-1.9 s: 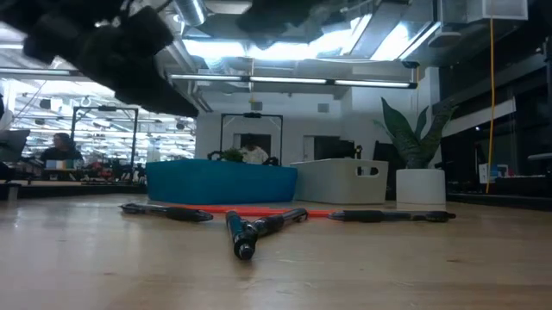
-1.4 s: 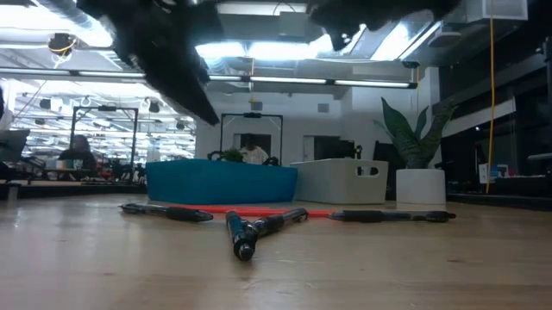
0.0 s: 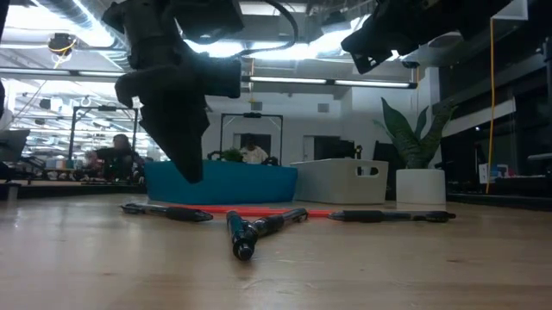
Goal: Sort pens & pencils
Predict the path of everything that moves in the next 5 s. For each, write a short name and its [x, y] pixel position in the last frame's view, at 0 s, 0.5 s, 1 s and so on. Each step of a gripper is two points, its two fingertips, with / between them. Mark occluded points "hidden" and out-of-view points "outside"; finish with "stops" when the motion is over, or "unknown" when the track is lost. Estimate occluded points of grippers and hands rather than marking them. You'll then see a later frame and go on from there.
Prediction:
orange pencil: [219, 208] [219, 208] [219, 208] [209, 209] [205, 209] [198, 193] [199, 157] [203, 124] [204, 96] [229, 108] [232, 115]
robot's left gripper: [200, 182]/[196, 182] [192, 212]/[187, 215] [187, 216]/[181, 219] [183, 218]/[181, 220] [182, 219]/[181, 220] [185, 196]/[184, 196] [190, 165]/[189, 164] [207, 115]/[206, 115] [202, 99]/[202, 98] [228, 111]/[228, 111] [231, 118]/[231, 118]
robot's right gripper: [346, 52]/[345, 53] [347, 54]/[346, 55] [350, 59]/[349, 60] [350, 59]/[349, 60] [350, 58]/[349, 59] [351, 61]/[350, 62] [353, 63]/[351, 64] [355, 66]/[354, 67] [356, 67]/[355, 68] [357, 69]/[356, 70] [359, 71]/[357, 72]

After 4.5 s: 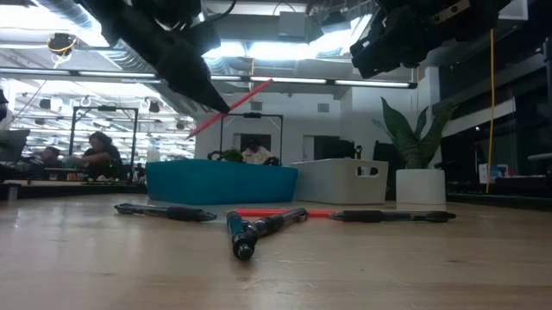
orange pencil: [229, 108] [232, 115] [225, 121] [221, 135] [219, 151] [220, 162] hidden hidden hidden hidden hidden
robot's left gripper: [228, 111]/[228, 111] [231, 118]/[231, 118] [224, 124]/[225, 123] [211, 141]/[211, 141] [214, 152]/[214, 152] [218, 173]/[218, 173] [218, 174]/[219, 174] [218, 174]/[219, 174] [236, 159]/[236, 158] [278, 92]/[278, 90] [289, 81]/[288, 80]
robot's right gripper: [357, 69]/[356, 70] [359, 71]/[357, 72] [359, 71]/[357, 72] [359, 72]/[357, 72] [360, 75]/[359, 76] [363, 79]/[362, 80] [363, 80]/[362, 81] [363, 80]/[362, 81] [363, 80]/[362, 81] [365, 82]/[363, 82] [378, 56]/[376, 57]

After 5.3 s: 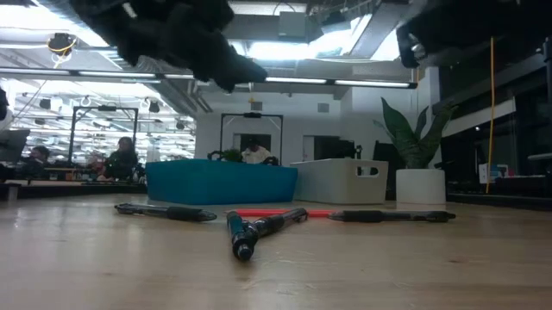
black pen: [276, 222] [276, 222] [276, 222] [276, 222] [276, 222] [279, 222] [282, 222] [285, 221] [288, 222] stops
teal pen: [240, 234] [240, 234] [240, 234] [240, 234] [240, 234] [239, 234] [238, 234] [239, 234] [245, 235] [251, 235] [251, 235]
robot's left gripper: [268, 76]/[266, 74] [252, 57]/[248, 55] [273, 98]/[271, 95] [285, 132]/[283, 129] [280, 163]/[278, 161] [272, 203]/[269, 203] [270, 223]/[268, 224] [302, 226]/[301, 227] [301, 231]/[300, 231] [298, 232]/[297, 232] [294, 233]/[294, 233]
robot's right gripper: [411, 33]/[409, 34] [437, 68]/[435, 69] [438, 71]/[436, 72] [439, 77]/[437, 78] [441, 82]/[439, 83] [441, 84]/[439, 85] [441, 83]/[439, 84] [442, 85]/[440, 85] [447, 85]/[445, 85] [453, 82]/[451, 83] [453, 82]/[451, 83]

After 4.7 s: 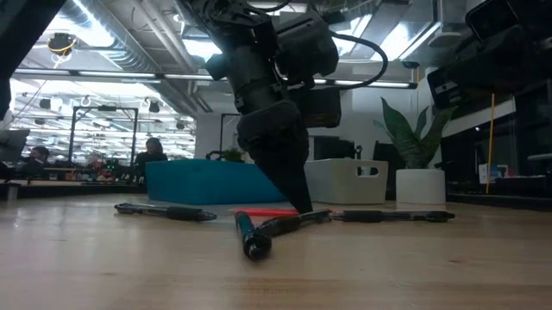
orange pencil: [300, 214] [300, 214] [289, 202] [271, 176] [264, 145] [252, 113] [238, 118] [233, 120] [231, 109] [216, 116] [214, 125]
teal pen: [251, 235] [251, 235] [246, 235] [239, 236] stops
robot's left gripper: [295, 233]/[294, 233] [294, 232]/[294, 233] [290, 224]/[290, 224] [272, 178]/[272, 178] [269, 146]/[269, 146] [256, 97]/[256, 97] [235, 127]/[234, 127] [232, 124]/[232, 123] [237, 110]/[237, 110] [220, 115]/[220, 114] [217, 123]/[217, 122]
robot's right gripper: [453, 82]/[451, 83] [453, 82]/[451, 83] [453, 83]/[451, 83] [452, 86]/[450, 87] [453, 91]/[451, 92] [454, 93]/[451, 93] [455, 96]/[453, 97] [444, 106]/[442, 106] [444, 108]/[443, 109] [425, 110]/[424, 110] [418, 107]/[416, 107]

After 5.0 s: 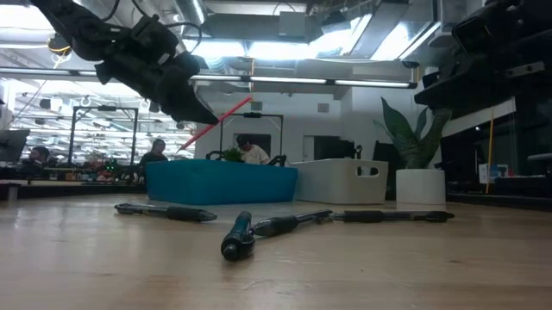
orange pencil: [214, 125] [218, 150] [216, 166] hidden hidden hidden hidden hidden hidden hidden hidden
robot's left gripper: [217, 123]/[217, 122] [221, 151]/[221, 151] [214, 168]/[214, 167] [209, 183]/[209, 183] [209, 183]/[210, 183] [229, 122]/[228, 120] [205, 98]/[200, 94] [210, 65]/[203, 60] [207, 66]/[202, 63] [205, 96]/[201, 94] [203, 107]/[200, 105]
robot's right gripper: [418, 107]/[416, 107] [418, 107]/[416, 107] [418, 109]/[417, 109] [418, 109]/[417, 109] [418, 109]/[417, 109] [404, 88]/[403, 88] [405, 69]/[404, 70] [389, 82]/[382, 90] [399, 127]/[388, 134] [413, 191]/[400, 192] [409, 229]/[395, 226]

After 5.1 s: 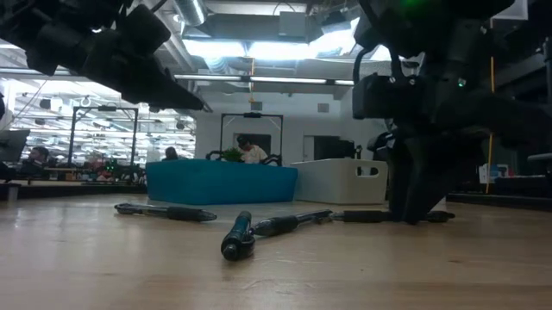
black pen: [392, 216] [395, 216] [386, 197] [350, 112] [349, 73] [358, 75] [367, 77] [355, 118] [343, 160] hidden hidden
robot's right gripper: [410, 235]/[396, 231] [412, 250]/[406, 247] [400, 241]/[397, 240] [347, 123]/[345, 124] [347, 69]/[346, 70] [370, 70]/[370, 71] [365, 84]/[365, 84] [339, 119]/[340, 120] [337, 166]/[337, 166] [332, 187]/[333, 187] [333, 189]/[334, 189]

